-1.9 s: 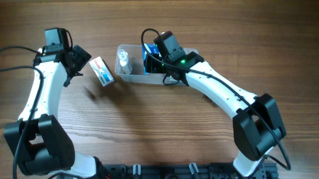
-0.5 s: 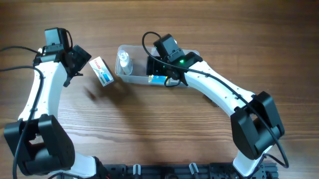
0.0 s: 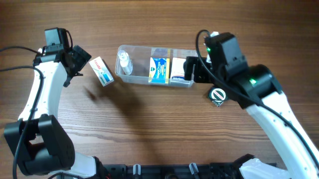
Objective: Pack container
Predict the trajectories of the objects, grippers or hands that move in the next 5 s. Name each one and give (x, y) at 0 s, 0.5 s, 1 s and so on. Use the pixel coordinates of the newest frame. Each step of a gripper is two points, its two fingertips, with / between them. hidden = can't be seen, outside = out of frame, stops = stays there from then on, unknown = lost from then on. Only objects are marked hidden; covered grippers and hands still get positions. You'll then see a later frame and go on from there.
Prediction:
small green box with round logo: (218, 96) (218, 96) (218, 96) (218, 96) (218, 96) (218, 96) (218, 96) (218, 96) (225, 62) hidden hidden
robot's right gripper: (186, 65)/(214, 67) (196, 73)/(225, 73) (221, 73)/(248, 81) (212, 89)/(231, 104) (208, 86)/(225, 101) (208, 89)/(224, 102) (210, 92)/(223, 102) (212, 94)/(224, 101) (215, 60)/(230, 67) (175, 52)/(191, 55) (140, 61)/(154, 62)

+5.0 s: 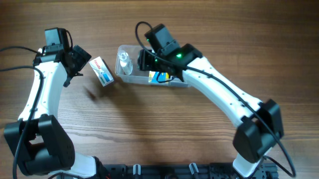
robot's left gripper: (68, 77)/(84, 58) (68, 77)/(84, 58) (68, 77)/(84, 58) (68, 77)/(84, 58) (68, 77)/(84, 58) (67, 71)/(83, 52) (87, 63)/(88, 61) (109, 63)/(111, 62) (114, 69)/(116, 68) (101, 71)/(109, 66) (92, 74)/(108, 62)
robot's right gripper: (140, 61)/(154, 62) (135, 63)/(149, 64) (131, 64)/(148, 64) (138, 65)/(155, 66) (214, 47)/(241, 55) (234, 46)/(260, 56) stops

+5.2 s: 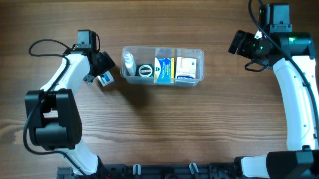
white Panadol box: (102, 71) (102, 71) (98, 70) (93, 69) hidden hidden hidden hidden hidden (151, 68) (151, 68)
robot's left gripper: (94, 77)/(110, 65) (93, 79)/(109, 68) (94, 81)/(108, 72) (88, 76)/(98, 70) (95, 43)/(108, 39) (154, 43)/(167, 51) (166, 48)/(174, 62) (167, 45)/(175, 63) (96, 29)/(124, 25) (70, 37)/(95, 25) (70, 38)/(95, 25)

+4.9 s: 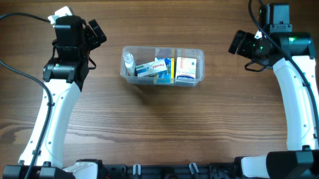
robot's left gripper: (70, 38)/(95, 25) (70, 38)/(95, 25) (70, 38)/(95, 25) (70, 38)/(95, 25) (70, 38)/(95, 25) (70, 38)/(95, 25) (70, 38)/(95, 25) (70, 38)/(95, 26) (33, 61)/(65, 45) outside/(23, 132) (49, 124)/(75, 112)
robot's right gripper: (234, 46)/(260, 56) (239, 43)/(266, 55) (285, 83)/outside (253, 88)/(273, 95) (241, 86)/(263, 92) (225, 92)/(252, 90) stops

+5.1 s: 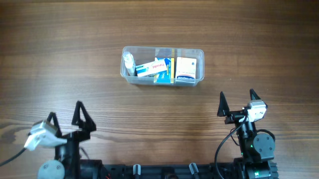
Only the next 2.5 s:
robot's left gripper: (53, 112)/(79, 101) (83, 95)/(108, 94) stops

